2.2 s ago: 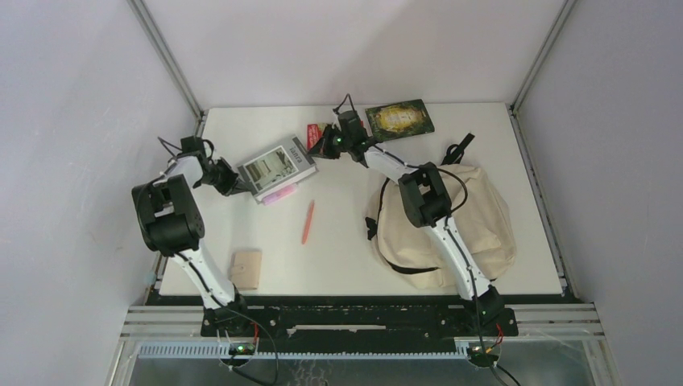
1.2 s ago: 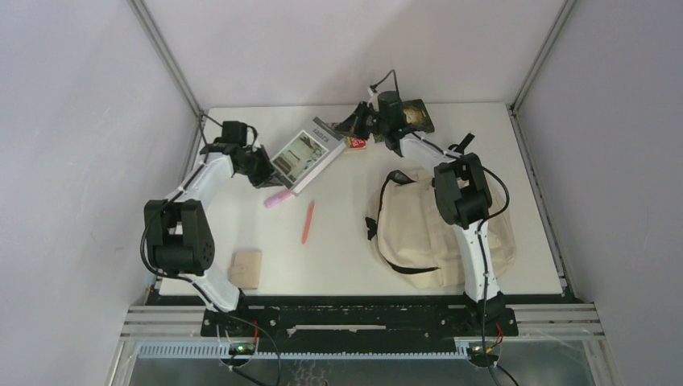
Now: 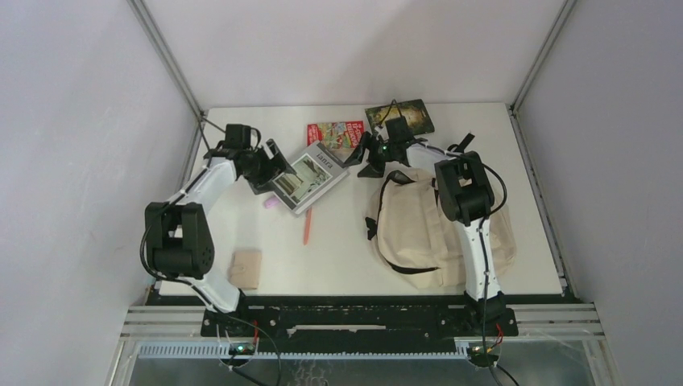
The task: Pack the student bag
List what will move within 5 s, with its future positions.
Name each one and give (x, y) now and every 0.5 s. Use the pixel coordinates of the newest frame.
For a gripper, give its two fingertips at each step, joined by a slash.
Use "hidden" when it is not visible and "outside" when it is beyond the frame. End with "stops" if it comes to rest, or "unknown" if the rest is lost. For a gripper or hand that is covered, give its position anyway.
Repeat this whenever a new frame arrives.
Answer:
grey book with photo cover: (309, 178) (311, 178) (305, 175) (307, 172) (309, 164) (309, 160) (304, 162) (292, 163) (293, 166) (298, 170) (312, 181)
beige backpack: (442, 225) (442, 225) (442, 225) (442, 225) (442, 225) (442, 225) (442, 225) (442, 225) (442, 225) (430, 224) (413, 223)
robot's left gripper: (276, 188)/(295, 173) (278, 198)/(294, 184) (279, 202)/(296, 187) (276, 193)/(294, 178) (269, 190)/(288, 173) (274, 192)/(287, 175) (283, 173)/(284, 170) (274, 165)/(274, 165) (273, 168)/(273, 168) (281, 171)/(281, 171) (288, 174)/(288, 174)
robot's right gripper: (344, 165)/(358, 174) (335, 164)/(346, 175) (333, 161)/(337, 167) (338, 156)/(341, 162) (343, 152)/(345, 159) (348, 145)/(350, 152) (341, 154)/(342, 161) (379, 152)/(393, 159) (381, 224)/(401, 224) (380, 218)/(380, 218) (373, 184)/(373, 184)

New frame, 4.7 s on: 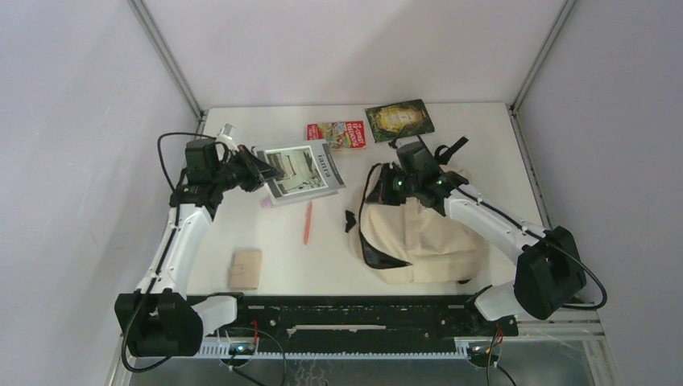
grey book with photo cover: (300, 172) (323, 189) (345, 202) (367, 211) (384, 220) (385, 222) (386, 224) (396, 226) (404, 228) stops
beige backpack: (419, 224) (407, 221) (398, 220) (398, 221) (402, 222) (402, 222) (402, 222) (412, 224) (419, 227) stops
robot's left gripper: (282, 172)/(282, 172) (306, 184)/(306, 184) (326, 202)/(326, 202) (363, 206)/(363, 206) (388, 215)/(395, 210) (367, 221)/(383, 215) (358, 229)/(375, 224) (380, 237)/(393, 228) (374, 247)/(389, 239) (367, 243)/(377, 240) (389, 236)/(394, 234)
robot's right gripper: (367, 200)/(367, 200) (392, 179)/(392, 179) (389, 181)/(389, 181) (386, 181)/(386, 181) (386, 181)/(386, 181) (389, 184)/(389, 184) (389, 185)/(389, 185) (382, 189)/(382, 189) (381, 193)/(381, 193) stops

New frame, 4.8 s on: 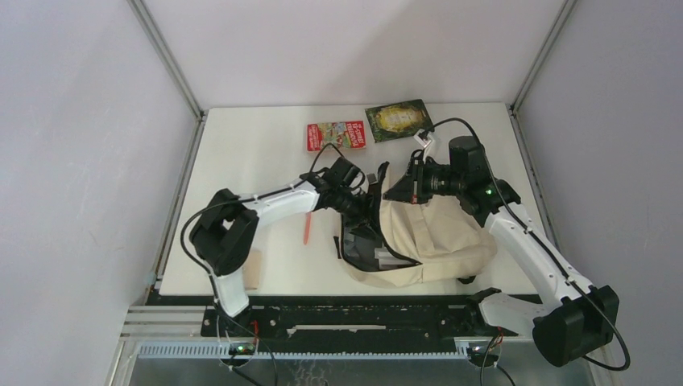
beige backpack: (416, 228) (416, 228) (416, 230) (414, 232) (414, 234) (424, 235) (448, 240) (466, 243) stops
robot's left gripper: (377, 239)/(384, 238) (389, 234)/(398, 232) (342, 211)/(353, 208) (301, 183)/(311, 177) (299, 177)/(309, 170) (291, 174)/(302, 167) (297, 173)/(307, 167) (298, 171)/(310, 165) (340, 132)/(352, 125) (368, 133)/(378, 122) (373, 133)/(382, 120)
robot's right gripper: (384, 195)/(384, 195) (385, 195)/(385, 195) (389, 197)/(389, 197) (361, 219)/(368, 217) (366, 187)/(387, 187) (346, 220)/(365, 222) (380, 193)/(400, 199) (415, 112)/(432, 125) (432, 107)/(446, 125) (426, 102)/(435, 122) (428, 101)/(435, 121)

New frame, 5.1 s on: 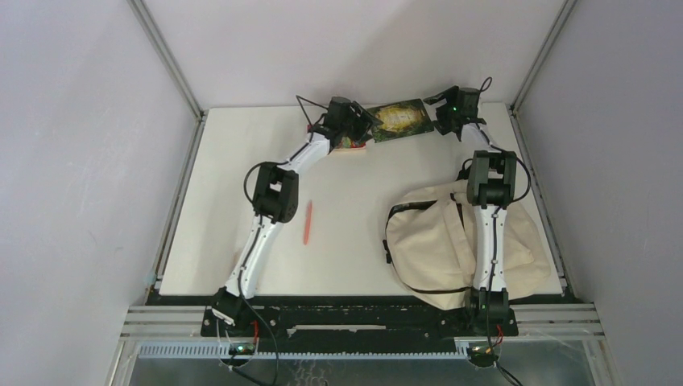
dark green and gold book: (399, 121) (399, 121) (402, 121) (389, 141) (368, 162) (355, 173) (364, 177) (361, 180) (359, 182) (352, 183) (348, 184)
red book: (336, 135) (336, 135) (336, 135) (317, 146) (290, 157) (277, 160) stops
pink highlighter: hidden hidden hidden (277, 196) (271, 201) (264, 205) (264, 205) (264, 205) (264, 205) (259, 208) (255, 211)
robot's left gripper: (373, 135)/(381, 123) (373, 138)/(380, 126) (374, 137)/(381, 126) (369, 158)/(378, 149) (346, 189)/(356, 181) (332, 200)/(343, 193) (335, 193)/(349, 185) (332, 173)/(346, 165) (333, 165)/(346, 158) (332, 195)/(344, 188) (336, 193)/(350, 188)
robot's right gripper: (428, 102)/(435, 121) (427, 103)/(434, 123) (426, 109)/(434, 129) (419, 126)/(429, 144) (385, 149)/(400, 162) (370, 159)/(386, 170) (384, 162)/(403, 173) (376, 179)/(397, 190) (348, 194)/(370, 203) (360, 186)/(380, 197) (364, 165)/(383, 175)

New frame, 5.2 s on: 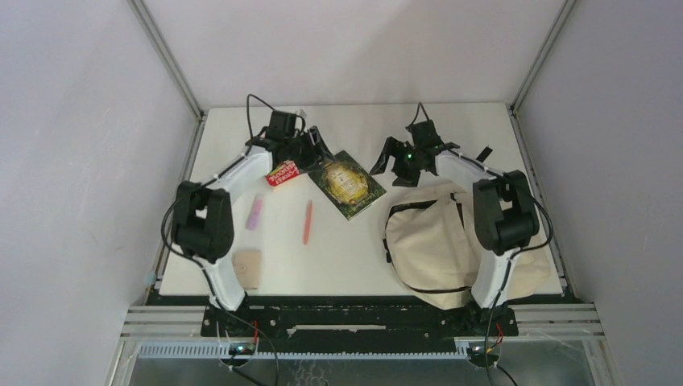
dark green and gold book: (347, 184) (345, 184) (342, 178) (339, 173) (339, 172) (339, 172) (339, 172) (341, 174) (338, 180) stops
orange pen: (307, 222) (307, 222) (307, 222) (307, 222) (307, 222) (307, 222) (307, 222) (307, 222) (307, 247) (306, 257) (306, 257)
robot's left gripper: (324, 169)/(337, 162) (327, 159)/(340, 152) (329, 171)/(342, 164) (339, 205)/(353, 200) (311, 167)/(324, 160) (313, 162)/(325, 155) (304, 166)/(317, 161) (312, 192)/(326, 186) (326, 206)/(341, 202) (310, 175)/(326, 168) (314, 182)/(329, 177)
robot's right gripper: (371, 173)/(391, 183) (349, 202)/(370, 210) (351, 189)/(371, 199) (367, 150)/(386, 162) (356, 181)/(377, 190) (355, 182)/(376, 192) (355, 181)/(375, 191) (357, 158)/(375, 169) (362, 139)/(380, 151) (355, 180)/(376, 192) (353, 181)/(368, 192)

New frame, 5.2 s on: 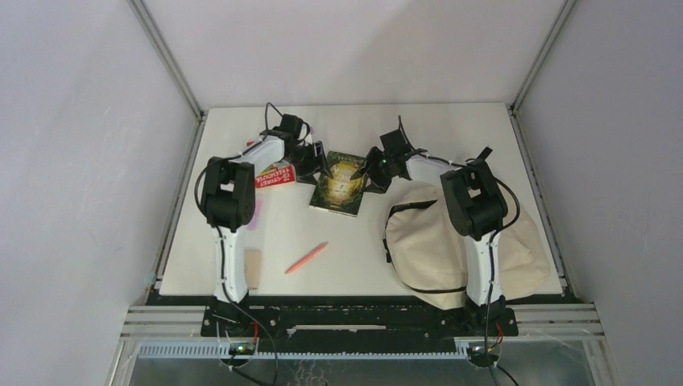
dark green and gold book: (340, 183) (347, 173) (349, 168) (351, 167) (353, 165) (355, 163) (355, 164) (354, 172) (352, 177) (353, 188) (356, 193)
robot's left gripper: (320, 184)/(333, 178) (325, 173)/(335, 164) (331, 159)/(337, 149) (334, 158)/(339, 150) (336, 158)/(339, 154) (340, 157)/(343, 152) (341, 157)/(347, 151) (358, 185)/(365, 180) (355, 187)/(360, 184) (353, 198)/(359, 195) (353, 201)/(362, 196)
robot's right gripper: (352, 179)/(364, 189) (355, 174)/(367, 185) (355, 171)/(366, 183) (357, 170)/(367, 182) (358, 169)/(368, 182) (359, 167)/(368, 179) (359, 167)/(368, 179) (355, 168)/(365, 180) (353, 170)/(363, 181) (353, 179)/(364, 191) (354, 181)/(365, 193)

